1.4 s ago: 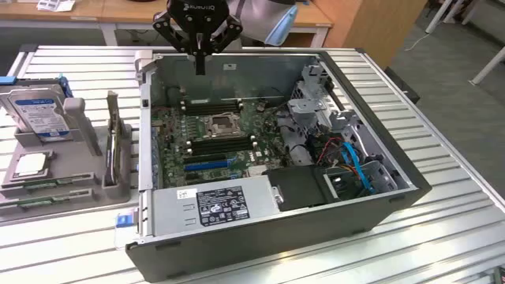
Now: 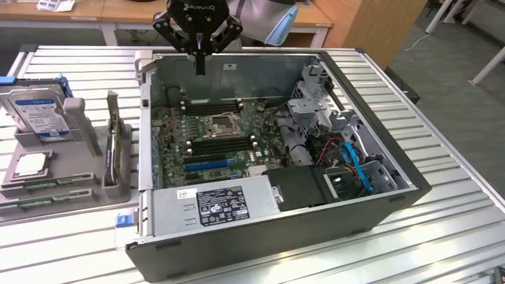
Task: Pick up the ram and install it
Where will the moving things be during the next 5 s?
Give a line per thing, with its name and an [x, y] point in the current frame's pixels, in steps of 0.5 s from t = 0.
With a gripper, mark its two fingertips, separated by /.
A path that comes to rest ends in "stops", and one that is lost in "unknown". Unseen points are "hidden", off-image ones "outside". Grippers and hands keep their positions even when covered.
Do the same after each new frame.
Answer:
black two-finger gripper: [198, 74]/[203, 74] [193, 74]/[198, 74] [188, 75]/[193, 75] [183, 75]/[189, 75] [178, 75]/[183, 75] [173, 75]/[178, 75] [168, 75]/[173, 75] [162, 76]/[167, 76] [159, 76]/[163, 76] [152, 76]/[158, 76] [147, 77]/[152, 77]

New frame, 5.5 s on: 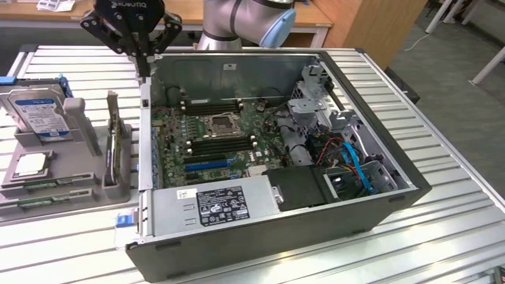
black two-finger gripper: [142, 77]/[148, 77] [136, 77]/[142, 77] [130, 77]/[136, 77] [125, 77]/[131, 77] [118, 78]/[124, 77] [110, 78]/[116, 78] [104, 78]/[110, 78] [98, 78]/[104, 78] [88, 79]/[95, 79] [79, 79]/[86, 79] [70, 79]/[77, 79]

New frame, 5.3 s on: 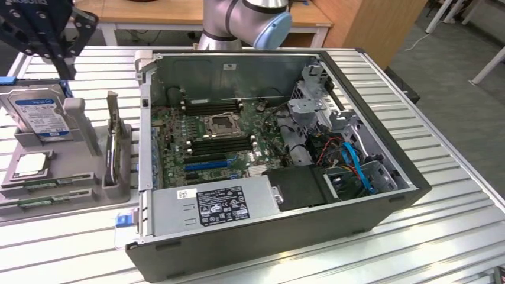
black two-finger gripper: [64, 80]/[72, 80] [53, 80]/[61, 80] [42, 81]/[50, 80] [31, 82]/[39, 81] [20, 82]/[29, 82] [12, 82]/[21, 82] [5, 83]/[13, 83] [1, 83]/[9, 83] stops

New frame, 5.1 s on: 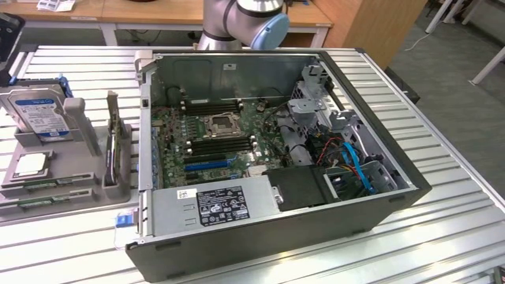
black two-finger gripper: [0, 87]/[6, 86] [0, 90]/[5, 89] [0, 93]/[4, 92] [0, 96]/[3, 95] stops

